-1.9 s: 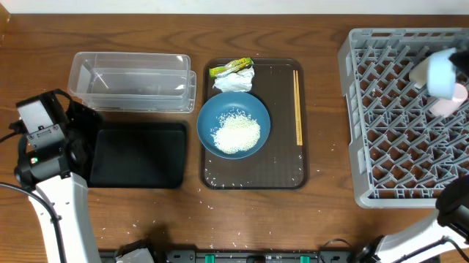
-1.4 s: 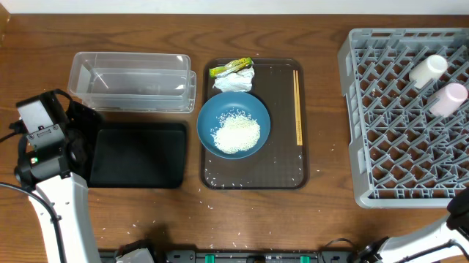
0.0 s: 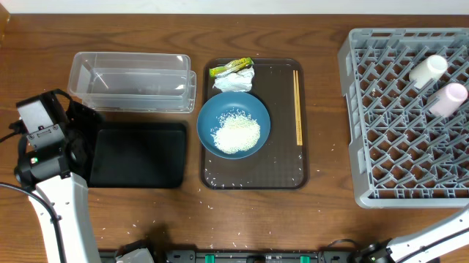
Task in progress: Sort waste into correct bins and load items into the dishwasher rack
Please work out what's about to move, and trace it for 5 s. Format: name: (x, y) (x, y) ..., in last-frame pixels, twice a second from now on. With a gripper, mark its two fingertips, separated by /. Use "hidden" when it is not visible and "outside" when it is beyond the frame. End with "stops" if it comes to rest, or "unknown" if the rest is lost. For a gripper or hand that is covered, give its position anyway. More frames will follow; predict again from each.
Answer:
left gripper: (100, 117)/(91, 134) (100, 117)/(91, 134) (100, 117)/(91, 134) (100, 117)/(91, 134) (100, 117)/(91, 134) (100, 117)/(91, 134) (100, 117)/(91, 134) (100, 117)/(91, 134) (100, 117)/(91, 134) (100, 117)/(91, 134) (156, 117)/(149, 136)
right gripper: outside outside outside outside outside outside outside (410, 36)/(406, 21) (290, 63)/(297, 45) (251, 82)/(255, 62) (274, 62)/(277, 41)

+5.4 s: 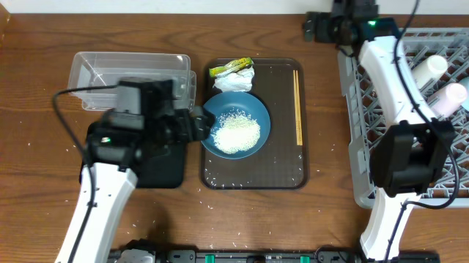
dark blue plate: (234, 125) (234, 125) (234, 125) (234, 125) (234, 125) (234, 125) (234, 125) (232, 124) (230, 125) (221, 120) (195, 123)
pile of white rice: (237, 133) (237, 133) (237, 133) (237, 133) (237, 133) (237, 133) (237, 133) (235, 132) (234, 133) (225, 128) (196, 133)
left gripper: (213, 116)/(207, 137) (251, 125)/(243, 145) (264, 125)/(254, 140) (271, 124)/(258, 132) (277, 123)/(262, 124) (275, 123)/(261, 121) (271, 123)/(262, 121) (268, 122)/(262, 121) (265, 123)/(261, 121) (258, 118)/(254, 118) (229, 116)/(224, 117)
right gripper: (306, 39)/(307, 15) (353, 44)/(359, 20) (364, 45)/(371, 20) (366, 45)/(373, 20) stops

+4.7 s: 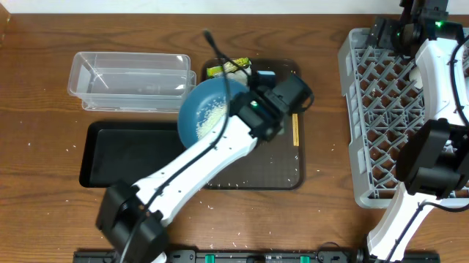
dark blue plate: (216, 115) (181, 129) (159, 137) (158, 139) (145, 136) (131, 134) (120, 132) (173, 125) (229, 117) (248, 124) (251, 135)
pile of white rice: (219, 123) (180, 140) (155, 150) (150, 152) (149, 153) stops
left gripper: (254, 115)/(249, 115) (212, 116)/(207, 118) (180, 113)/(176, 116) (163, 104)/(158, 108) (140, 104)/(136, 108) (117, 103)/(113, 108) (100, 103)/(97, 107) (173, 103)/(169, 107) (255, 115)/(251, 117) (272, 130)/(266, 128) (260, 123)/(247, 124)

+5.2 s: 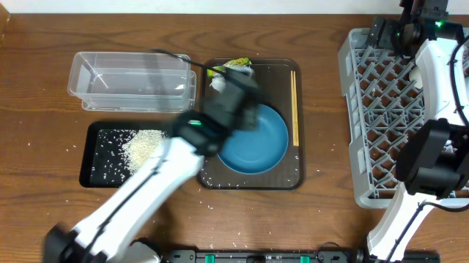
dark blue plate: (252, 139) (251, 139) (251, 139) (251, 139) (251, 139) (251, 139) (251, 139) (251, 138) (268, 119) (355, 57) (382, 27)
left gripper: (256, 121)/(241, 123) (140, 107)/(129, 124) (116, 111)/(106, 129) stops
right gripper: (368, 45)/(375, 20) (362, 43)/(372, 20) (311, 66)/(323, 50) (221, 121)/(215, 104) (205, 145)/(204, 131) (209, 154)/(222, 145) (211, 155)/(223, 147) (217, 151)/(222, 148) (232, 131)/(237, 128) (329, 59)/(333, 55) (367, 25)/(369, 21)

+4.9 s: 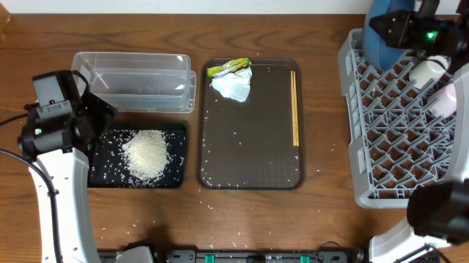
dark blue plate: (387, 28) (365, 27) (371, 32) (378, 38) (387, 50) (390, 64) (393, 79) (394, 85) stops
right gripper: (369, 25)/(372, 20) (360, 27)/(363, 23) (369, 31)/(371, 27) (377, 38)/(379, 34) (385, 50)/(388, 45) (393, 50)/(397, 41) (400, 51)/(407, 37) (351, 56)/(358, 42) (282, 82)/(300, 82) (281, 94)/(298, 94) (284, 97)/(297, 97)

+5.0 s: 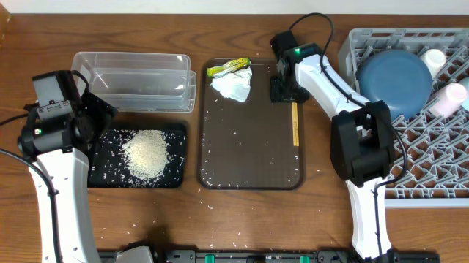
wooden chopstick: (293, 108) (293, 108) (291, 108) (288, 110) (328, 84) (366, 95) (370, 109) (366, 121) (364, 129) stops
right gripper: (284, 97)/(297, 97) (286, 97)/(295, 97) (287, 99)/(292, 99) (285, 99)/(290, 99) (326, 74)/(331, 74) (363, 87)/(368, 87) (368, 99)/(376, 99) (366, 107)/(379, 107) (360, 103)/(375, 103) (324, 82)/(338, 84) (298, 83)/(314, 83)

